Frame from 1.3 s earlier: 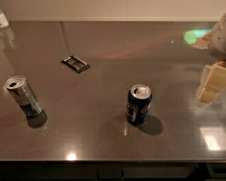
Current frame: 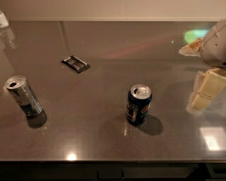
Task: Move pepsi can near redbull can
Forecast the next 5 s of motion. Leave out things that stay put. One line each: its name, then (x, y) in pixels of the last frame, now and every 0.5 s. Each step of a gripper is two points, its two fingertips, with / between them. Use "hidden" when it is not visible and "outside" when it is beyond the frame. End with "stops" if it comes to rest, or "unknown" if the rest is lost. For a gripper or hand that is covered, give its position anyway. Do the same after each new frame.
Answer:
blue Pepsi can: (138, 105) (138, 105) (138, 105) (138, 105) (138, 105) (135, 101) (128, 97) (112, 94) (96, 95) (79, 97) (67, 97)
robot gripper with yellow fingers: (179, 52)/(190, 112) (157, 63)/(168, 123) (143, 71)/(155, 130) (137, 76)/(146, 128) (131, 87)/(135, 116) (128, 85)/(131, 110) (121, 81)/(124, 105) (107, 77)/(108, 101) (90, 76)/(91, 102) (73, 78)/(74, 104) (60, 79)/(62, 105)

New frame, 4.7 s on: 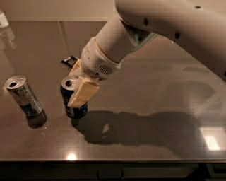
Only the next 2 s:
blue Pepsi can: (74, 97) (63, 97) (57, 97) (53, 99) (49, 99)
robot gripper with yellow fingers: (68, 78)/(69, 105) (56, 79)/(58, 105) (49, 79)/(52, 105) (45, 81)/(47, 107) (41, 82)/(43, 107)

